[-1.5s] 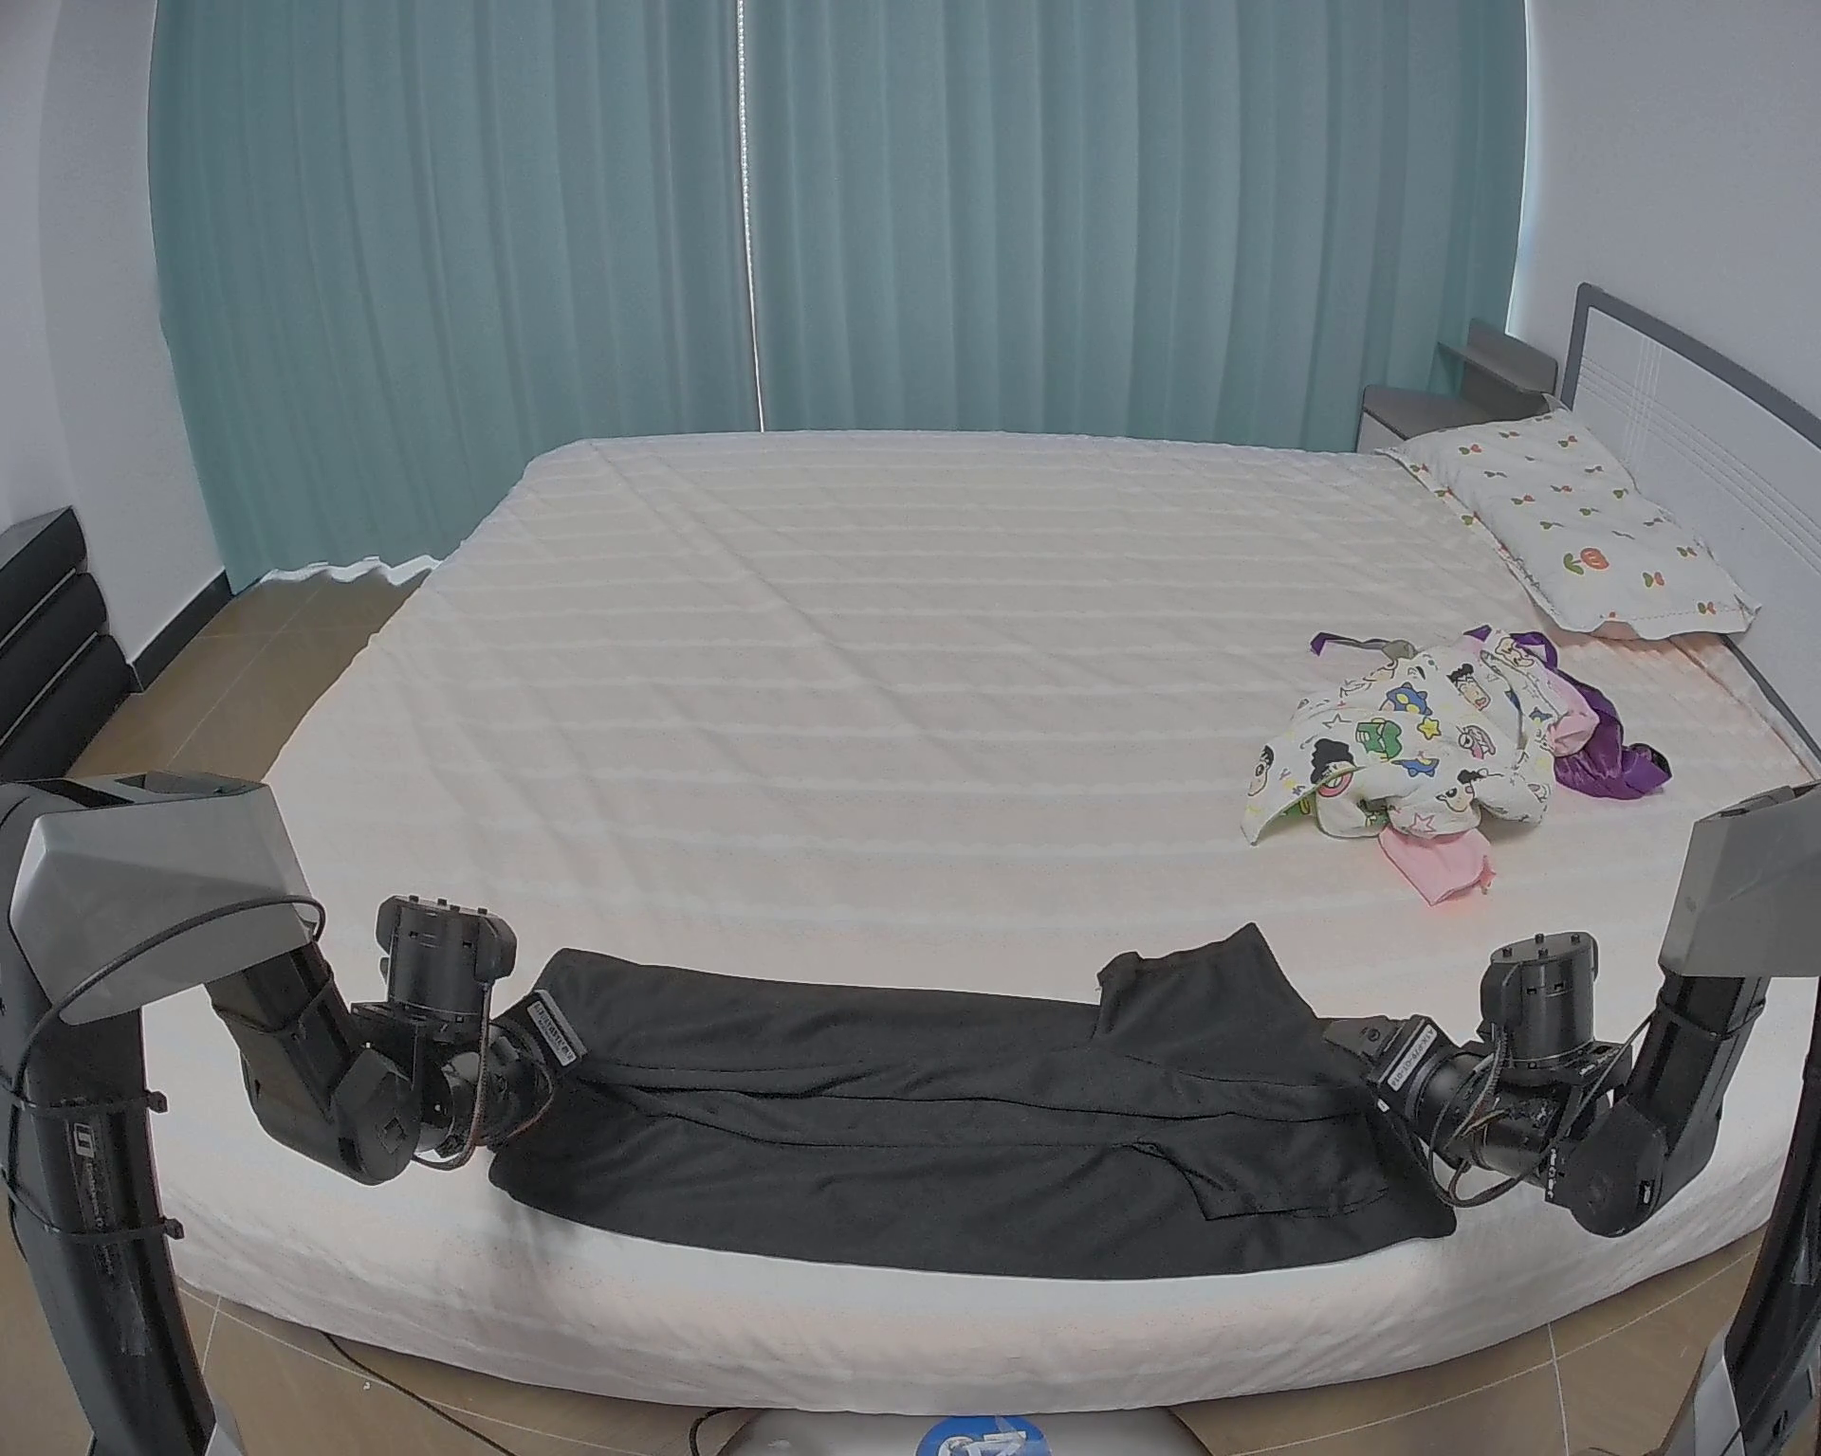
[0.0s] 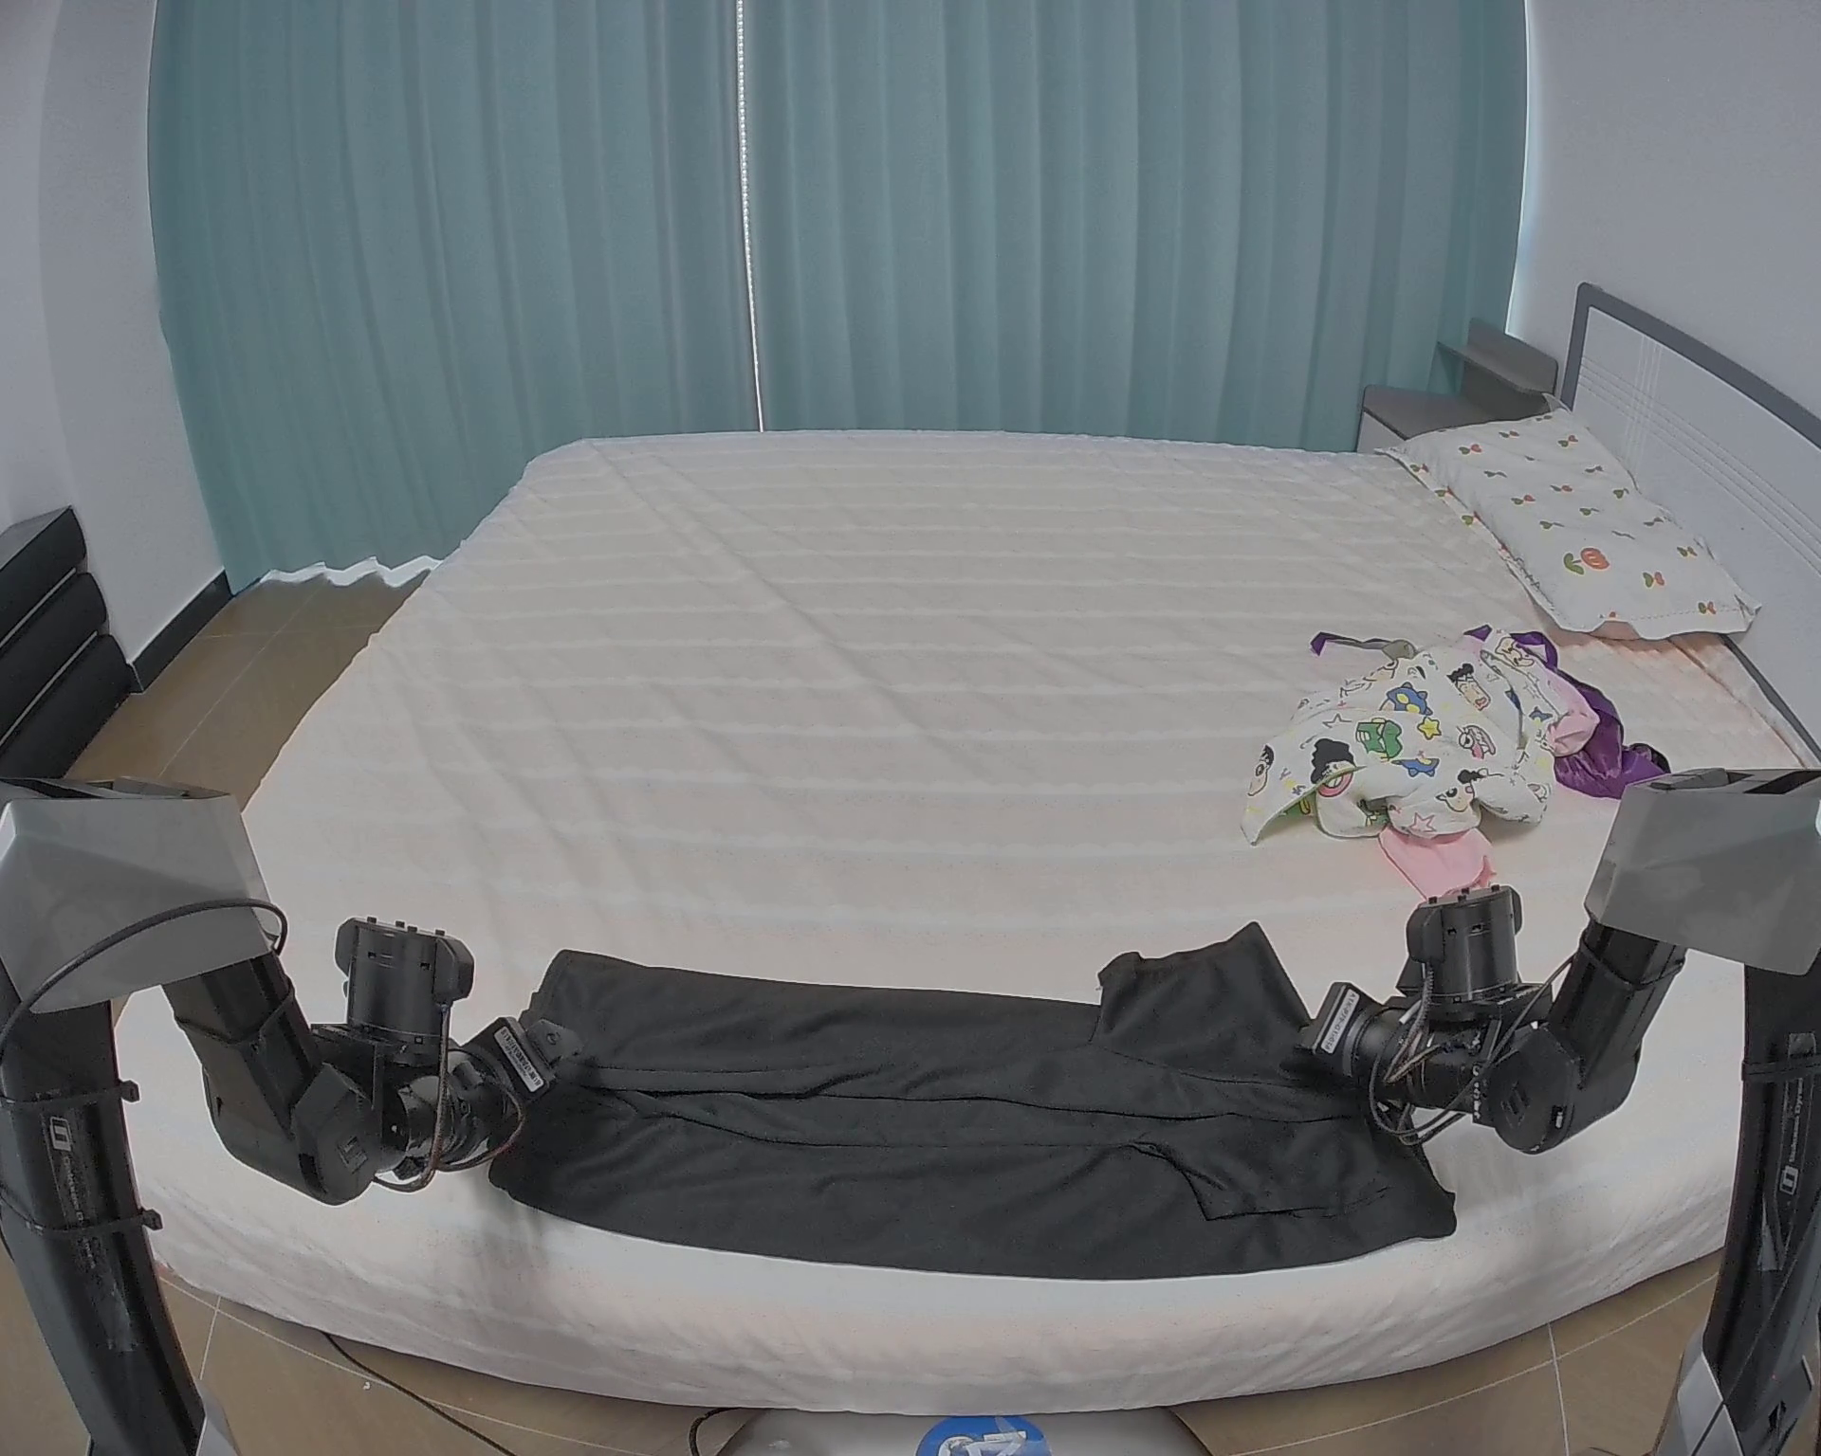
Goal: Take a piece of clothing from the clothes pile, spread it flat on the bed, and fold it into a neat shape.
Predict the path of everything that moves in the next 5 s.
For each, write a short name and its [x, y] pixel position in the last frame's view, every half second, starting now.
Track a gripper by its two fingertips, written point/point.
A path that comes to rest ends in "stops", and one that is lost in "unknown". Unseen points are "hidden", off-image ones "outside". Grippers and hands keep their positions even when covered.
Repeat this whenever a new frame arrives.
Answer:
robot's left gripper: [483, 1113]/[576, 1045] [482, 1120]/[575, 1051] [481, 1123]/[574, 1055] [482, 1116]/[575, 1045] [480, 1134]/[577, 1071] [505, 1152]/[554, 1125] [498, 1159]/[504, 1156] [443, 1121]/[544, 1066] [491, 1041]/[599, 1031] [521, 1046]/[626, 1048] [542, 1057]/[632, 1060]
robot's right gripper: [1310, 1033]/[1315, 1036] [1344, 1055]/[1349, 1058] [1352, 1092]/[1358, 1096] [1327, 1036]/[1404, 1104] [1352, 1051]/[1420, 1133] [1346, 1066]/[1415, 1147] [1346, 1070]/[1416, 1150] [1345, 1071]/[1415, 1151] [1329, 1081]/[1401, 1158] stops

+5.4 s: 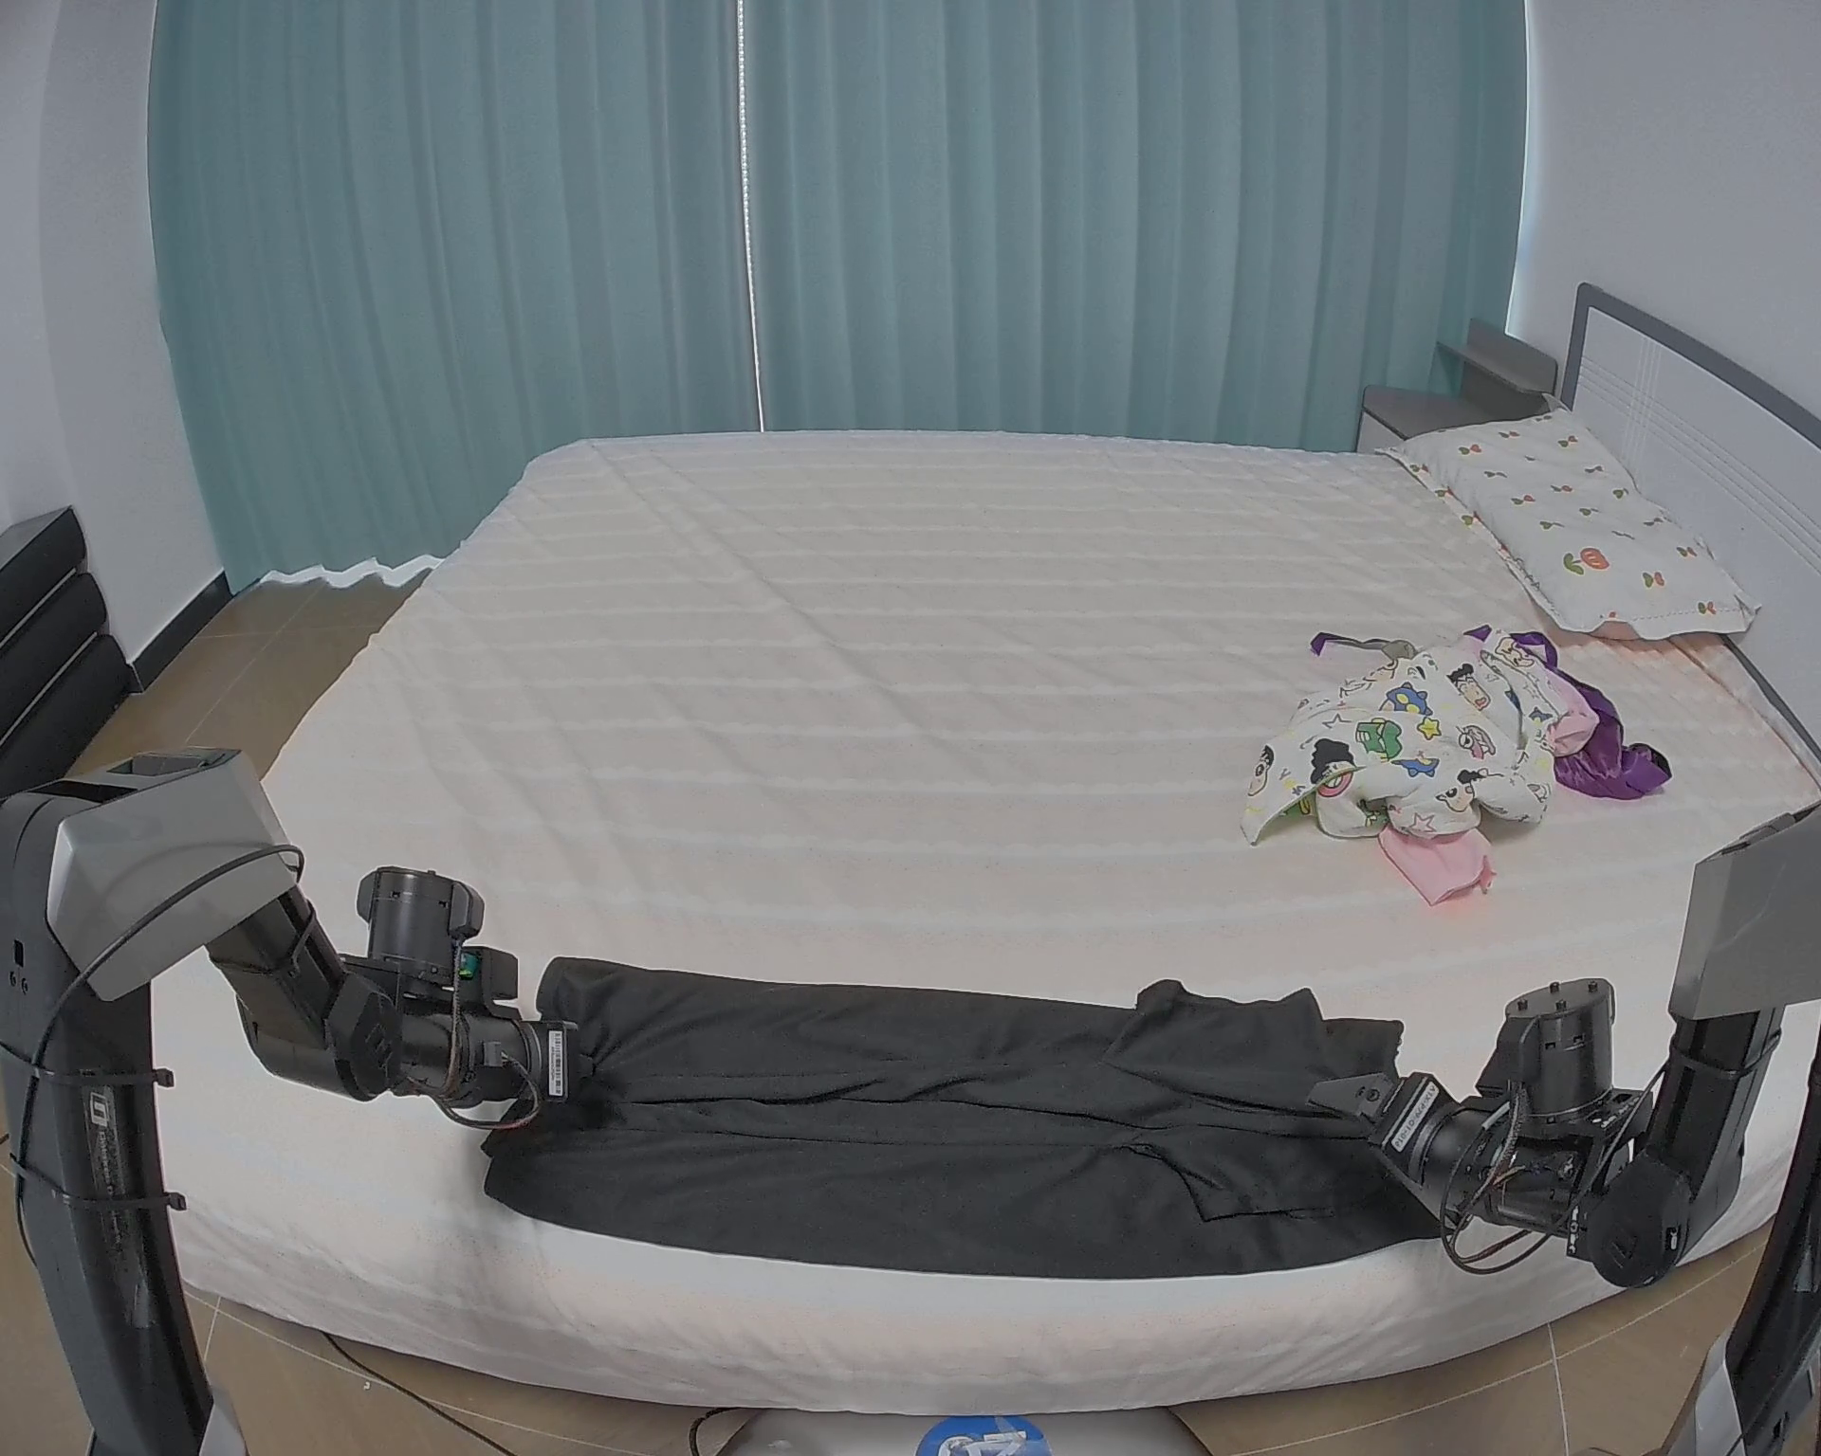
black shirt: [965, 1123] [950, 1126] [930, 1128] [919, 1114] [917, 1098] [920, 1091] [904, 1094] [856, 1104] [805, 1119] [797, 1129] [816, 1130]
robot's left gripper: [577, 1064]/[586, 1064] [539, 1056]/[548, 1057] [499, 1054]/[508, 1053] [490, 1057]/[499, 1057] [488, 1041]/[497, 1040] [540, 1013]/[550, 1012] [599, 1016]/[609, 1014] [692, 1002]/[703, 999] [805, 990]/[817, 987] [927, 1002]/[939, 998] [905, 1032]/[1040, 975]

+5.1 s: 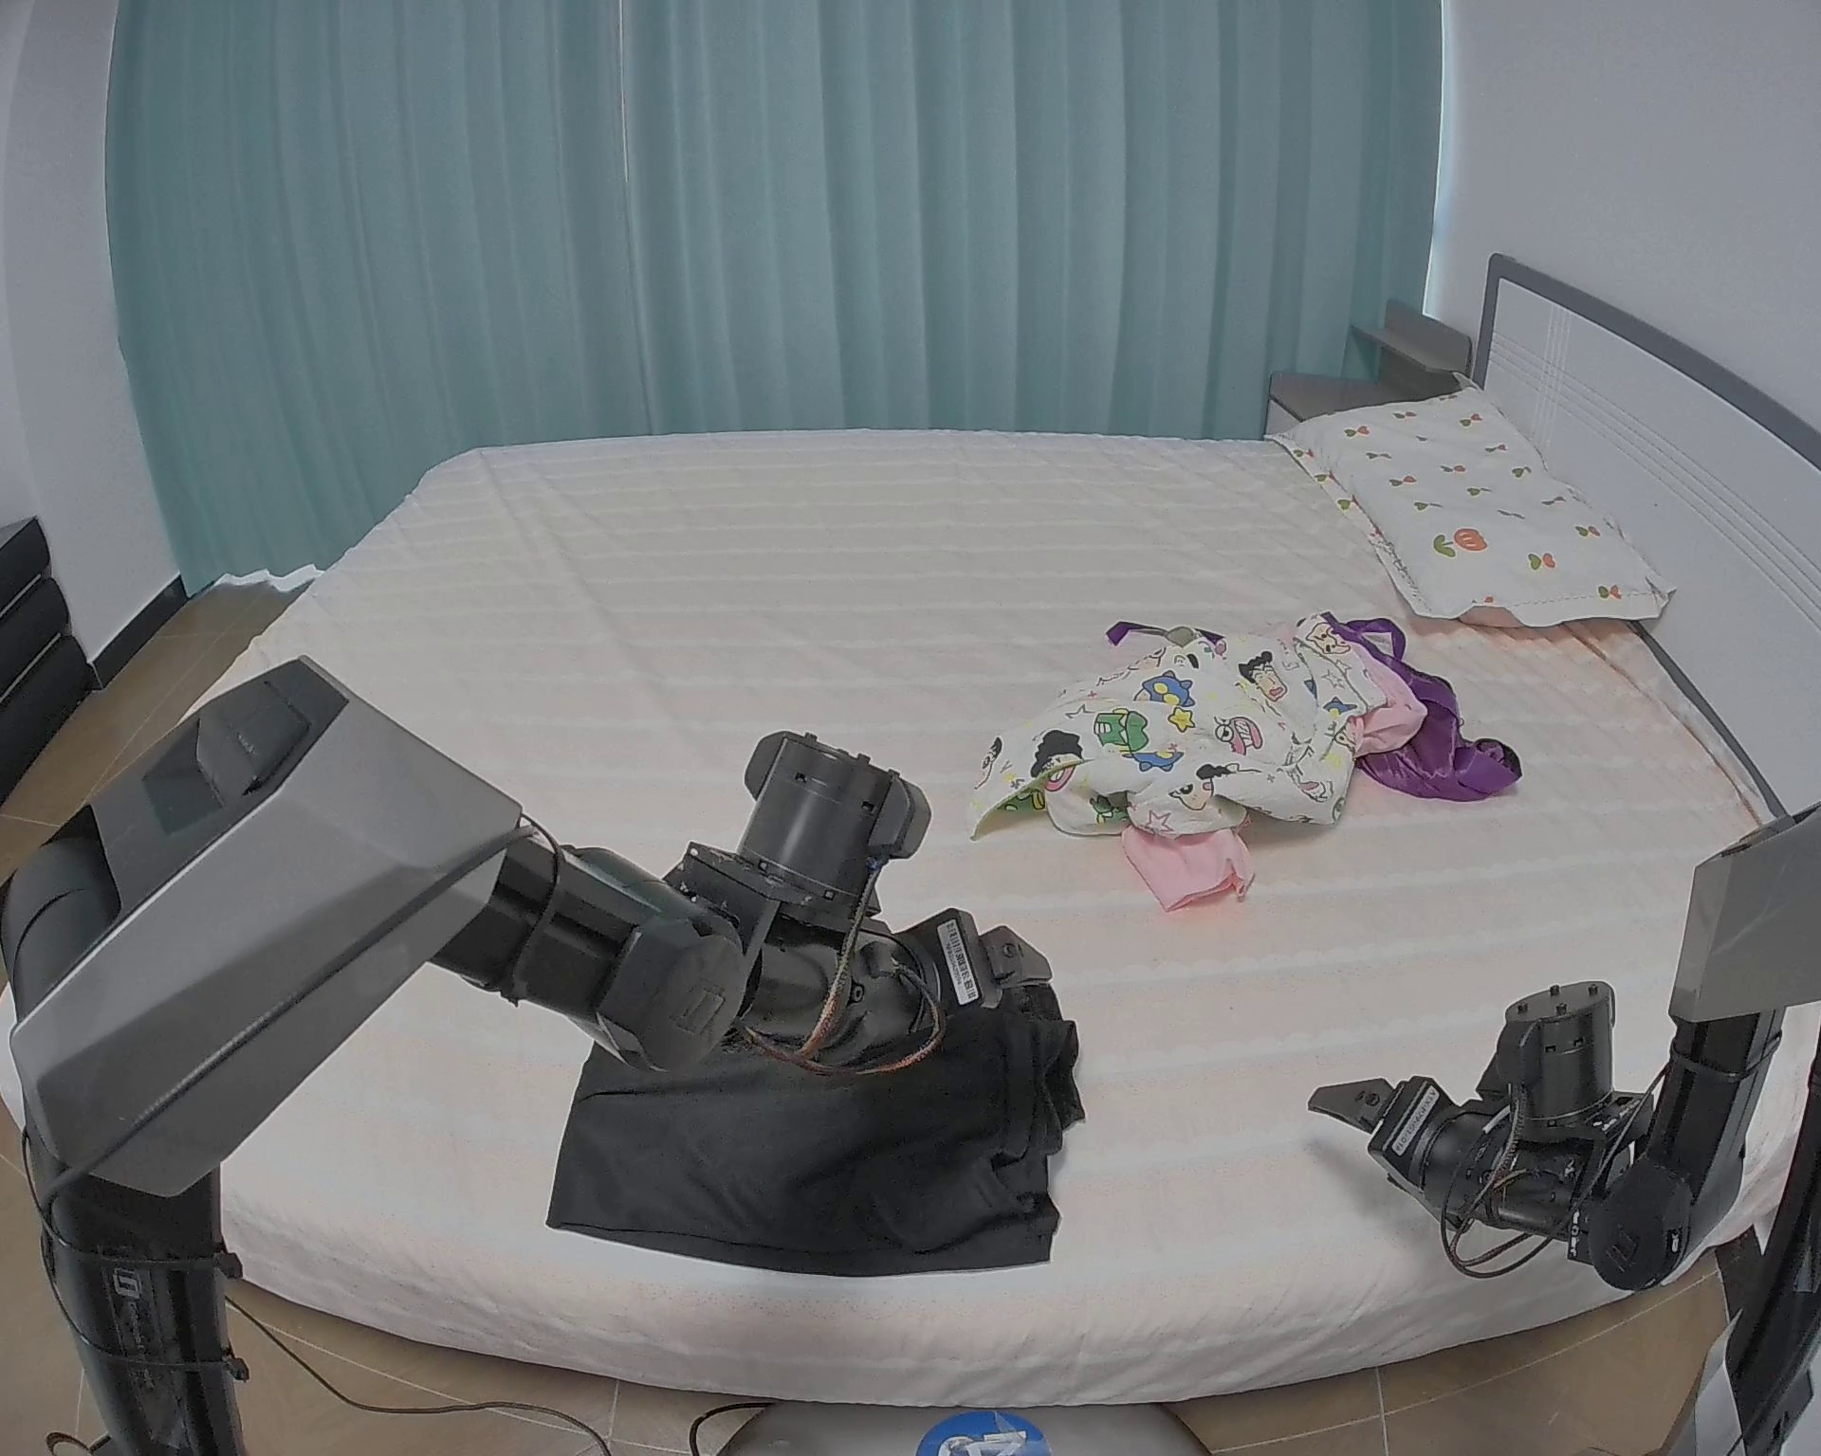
black shirt: [819, 1129] [819, 1129] [825, 1095] [864, 1075] [936, 1077] [979, 1081] [1021, 1085] [1041, 1086] stops
robot's left gripper: [901, 1032]/[1035, 971] [737, 1064]/[860, 994] [637, 1094]/[749, 1015] [591, 1109]/[688, 1020] [568, 1113]/[658, 1021] [568, 1119]/[658, 1027] [569, 1120]/[659, 1029] [570, 1127]/[661, 1036] stops
robot's right gripper: [1320, 1093]/[1395, 1167] [1319, 1094]/[1394, 1168] [1314, 1099]/[1389, 1172] [1252, 1094]/[1335, 1160] [1172, 1064]/[1267, 1114] [1167, 1084]/[1265, 1125] [1251, 1129]/[1258, 1131] [1297, 1161]/[1303, 1162] [1260, 1095]/[1360, 1114] [1220, 966]/[1315, 1002] [1177, 932]/[1266, 974]

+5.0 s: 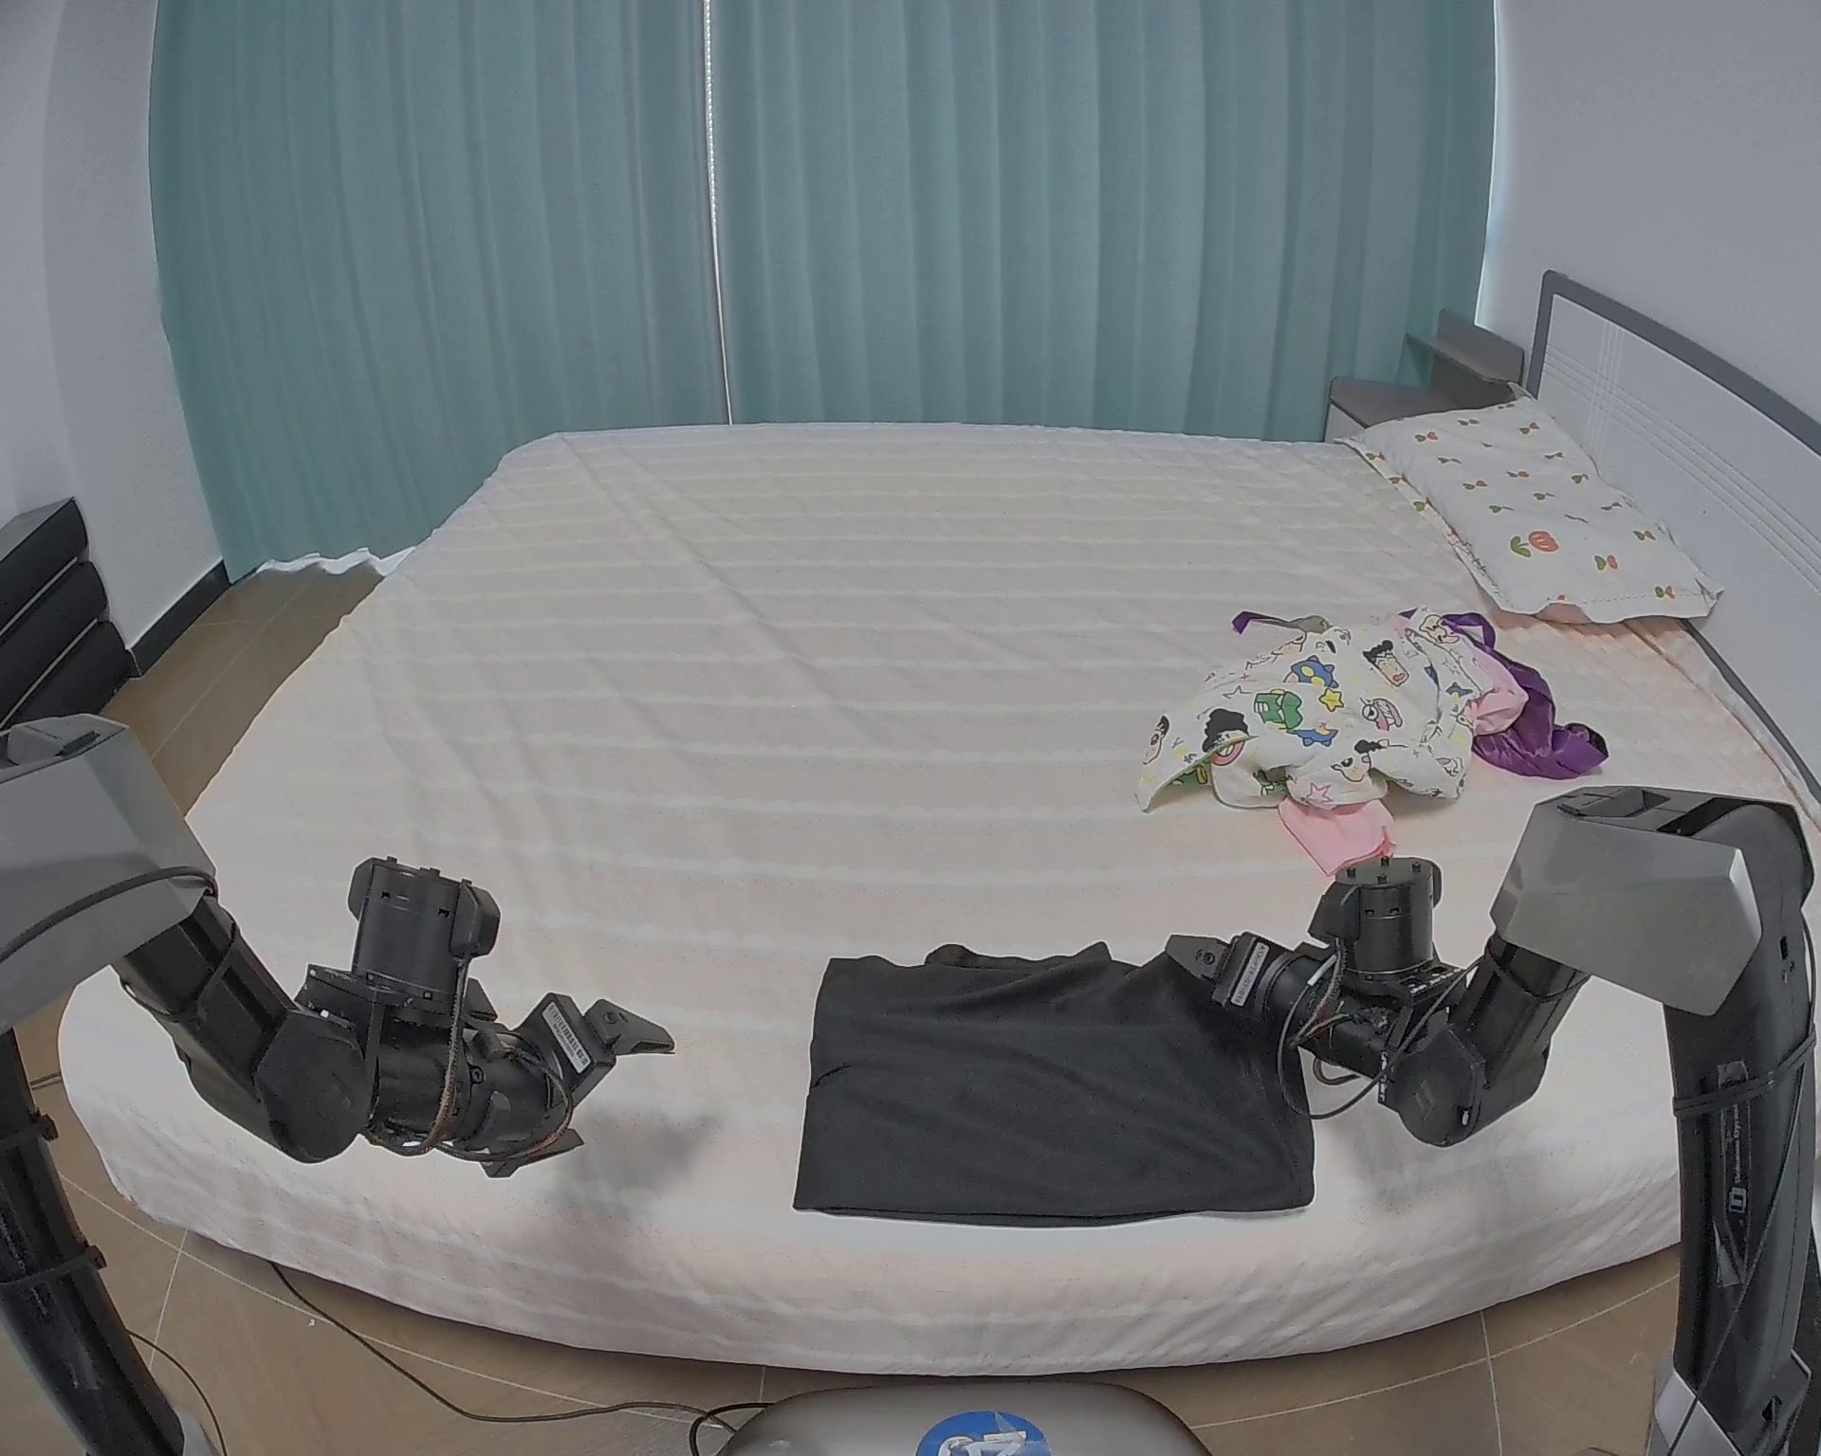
robot's right gripper: [1177, 932]/[1266, 974] [1242, 944]/[1246, 947] [1276, 940]/[1280, 943] [1267, 931]/[1312, 967] [1255, 972]/[1334, 1026] [1235, 1126]/[1312, 1150] [1292, 1175]/[1298, 1176] [1252, 1112]/[1340, 1136] [1234, 1041]/[1319, 1073] [1152, 1048]/[1241, 1071] [1180, 1066]/[1189, 1069]

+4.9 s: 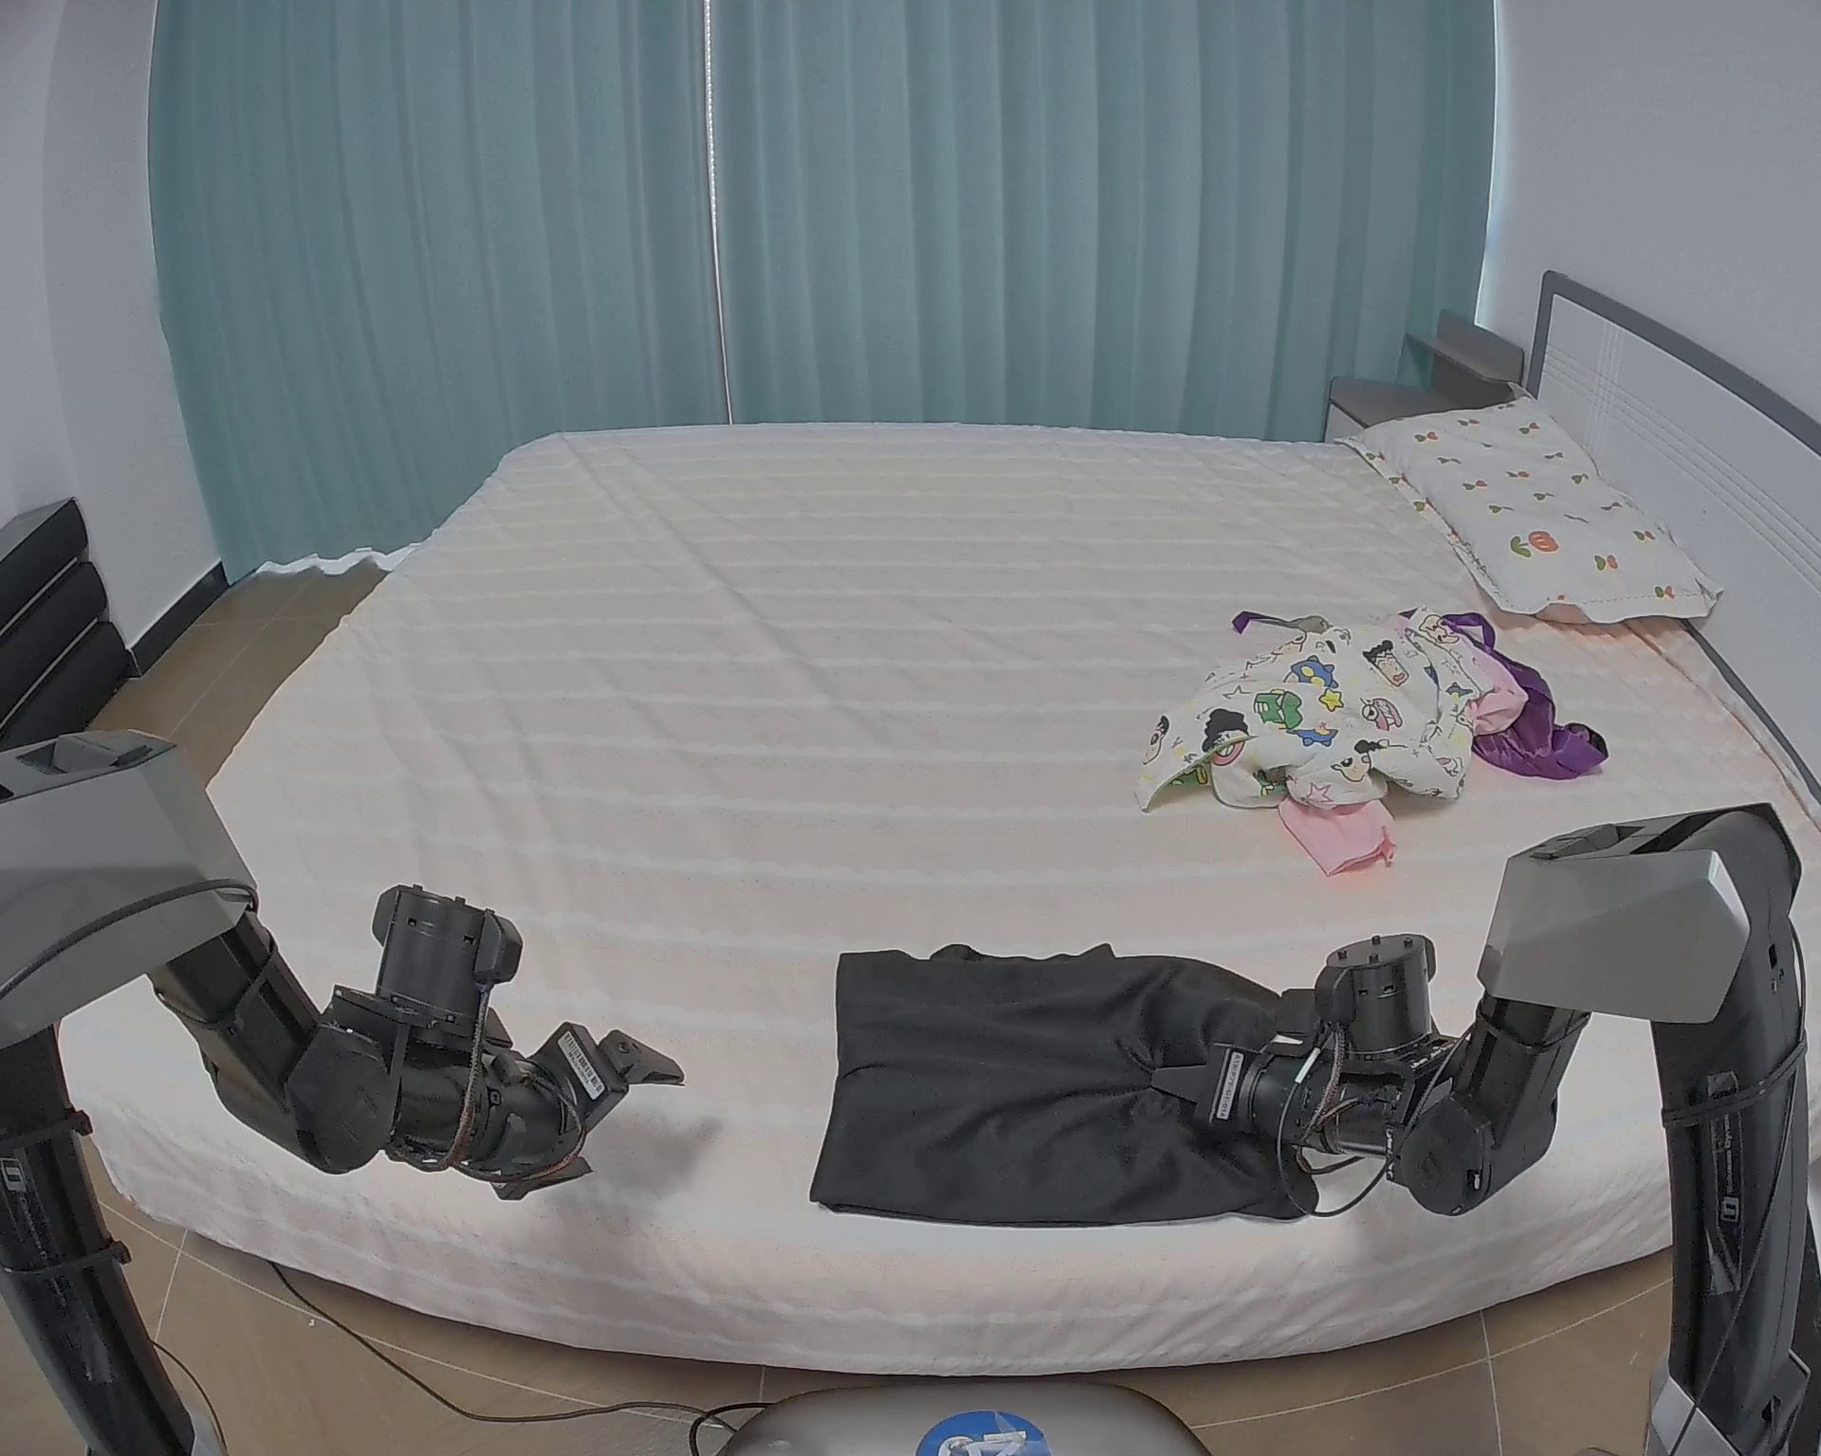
black shirt: [1064, 1089] [1111, 1091] [1154, 1090] [1150, 1092] [1149, 1095] [1148, 1100] stops
robot's right gripper: [1171, 1068]/[1187, 1072] [1246, 1067]/[1256, 1071] [1279, 1053]/[1288, 1058] [1278, 1052]/[1286, 1056] [1278, 1047]/[1287, 1051] [1277, 1048]/[1286, 1053] [1258, 1017]/[1336, 1056] [1313, 1015]/[1387, 1062] [1322, 984]/[1390, 1042] [1337, 992]/[1341, 996] [1326, 961]/[1366, 998]

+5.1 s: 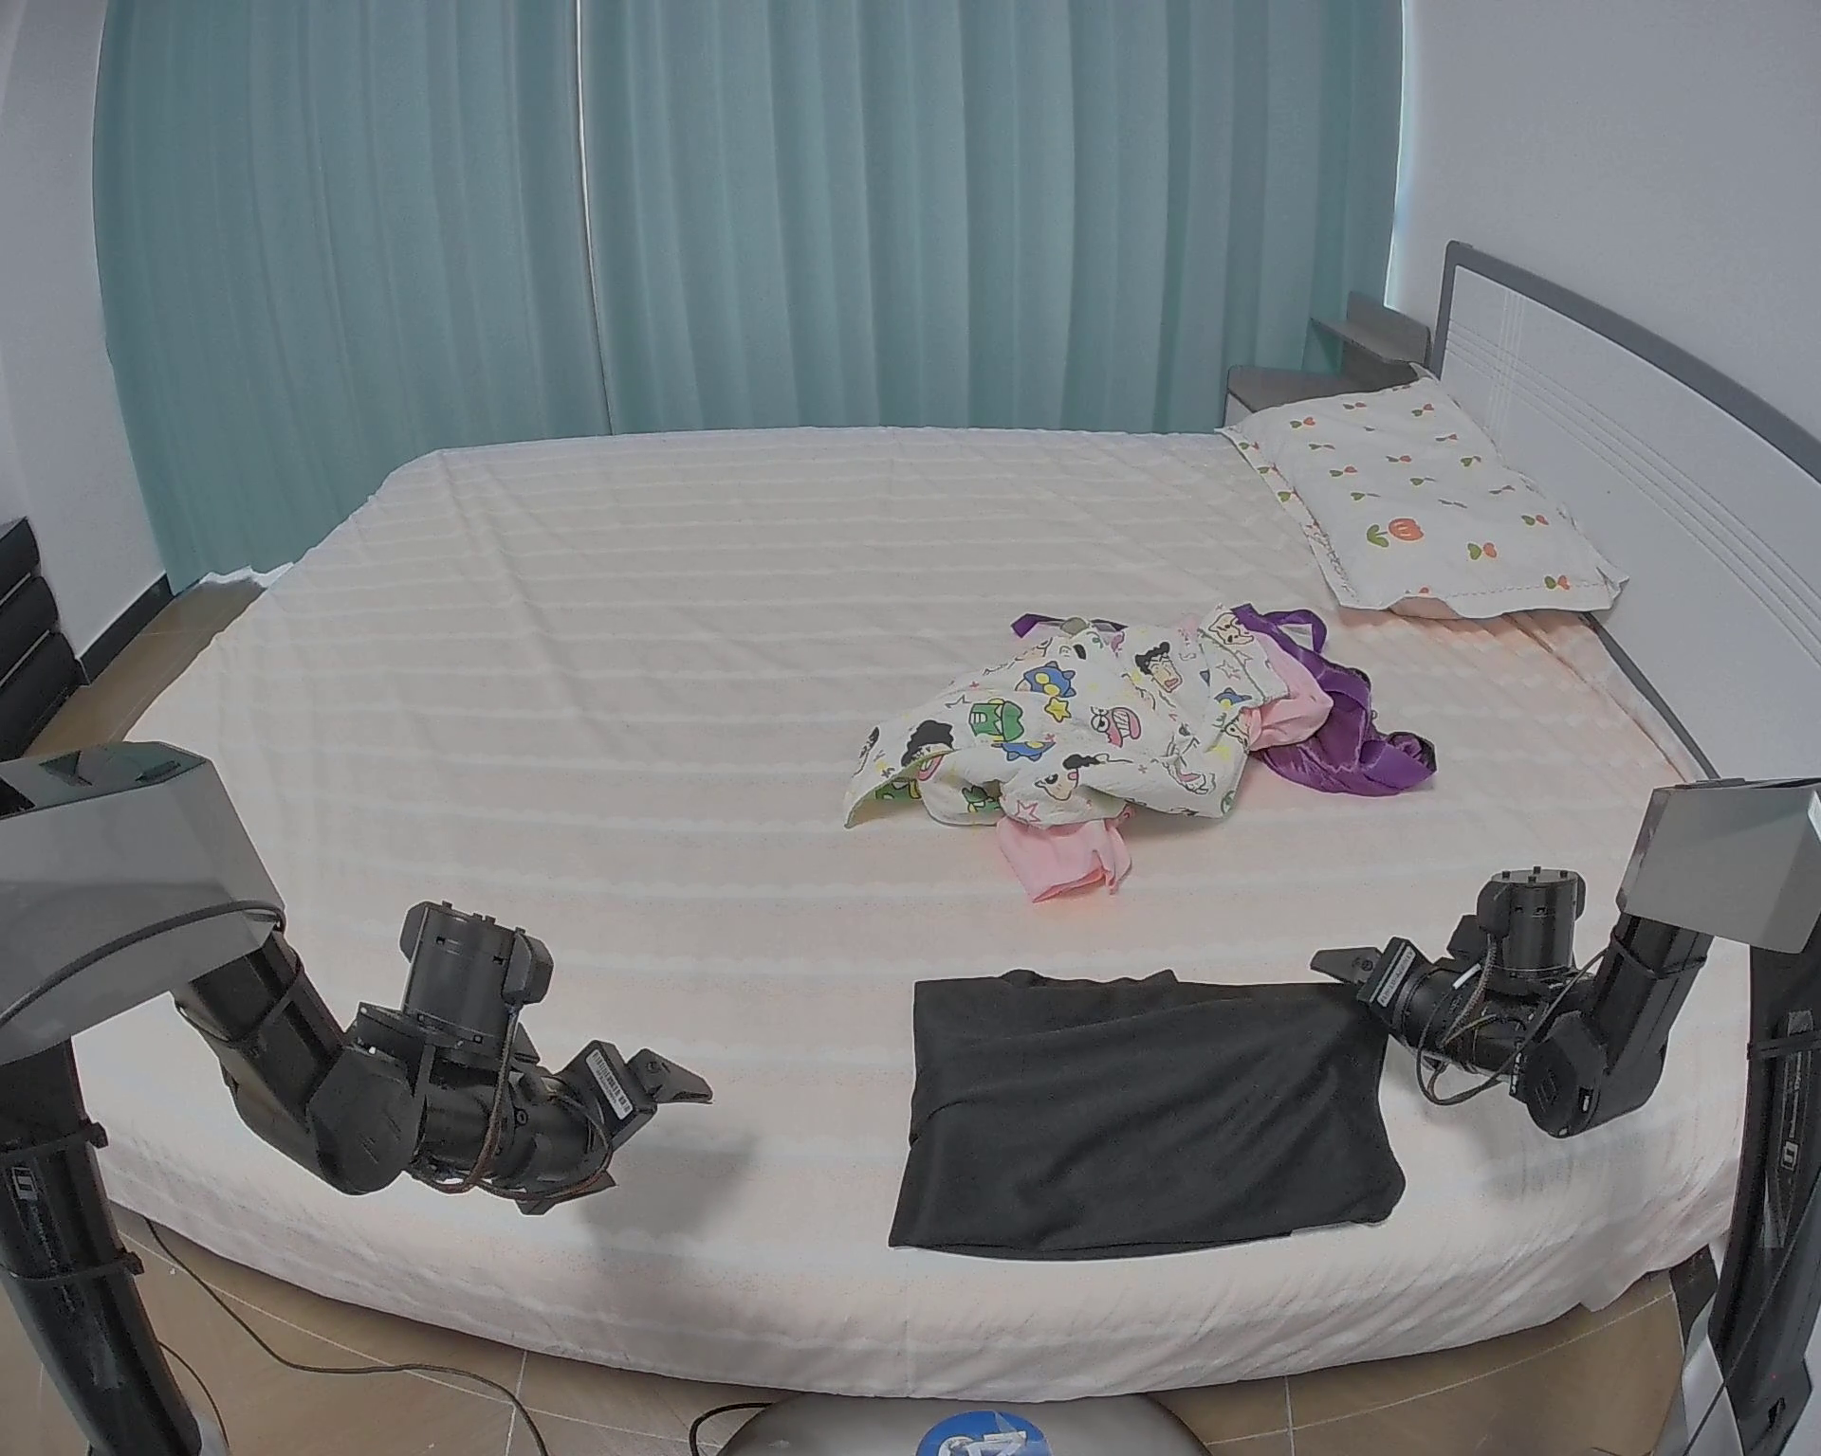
black shirt: [1144, 1112] [1144, 1112] [1141, 1072] stops
robot's left gripper: [614, 1176]/[709, 1093] [614, 1177]/[709, 1094] [614, 1177]/[709, 1095] [614, 1177]/[709, 1095] [614, 1177]/[709, 1095] [613, 1174]/[708, 1091] [525, 1021]/[620, 923] [234, 924]/[327, 850] [60, 1038]/[139, 1012] outside/[80, 1121] [19, 1192]/[121, 1208]
robot's right gripper: [1320, 946]/[1380, 1003] [1335, 993]/[1414, 1043] [1324, 1074]/[1402, 1103] [1353, 1139]/[1364, 1142] [1370, 1158]/[1376, 1159] [1349, 1108]/[1431, 1129] [1407, 979]/[1485, 1004] [1528, 889]/[1593, 912] [1631, 996]/[1681, 996] [1622, 1305]/[1693, 1215] [1678, 1264]/[1775, 1175]

